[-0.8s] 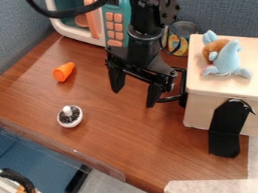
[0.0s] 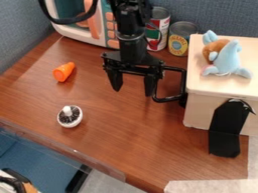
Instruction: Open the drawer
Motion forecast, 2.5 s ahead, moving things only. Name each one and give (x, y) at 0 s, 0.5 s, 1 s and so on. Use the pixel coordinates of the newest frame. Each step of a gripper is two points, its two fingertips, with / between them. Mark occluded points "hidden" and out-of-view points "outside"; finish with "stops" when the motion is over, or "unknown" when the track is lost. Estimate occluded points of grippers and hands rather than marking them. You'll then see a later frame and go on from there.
wooden drawer with red front and black handle: (210, 89) (210, 89) (210, 89) (193, 87) (176, 85) (159, 83)
black robot gripper: (117, 91)/(148, 96) (132, 86)/(162, 87) (136, 87)/(160, 85) (122, 80)/(143, 80) (108, 74)/(127, 74) (94, 67)/(110, 69)

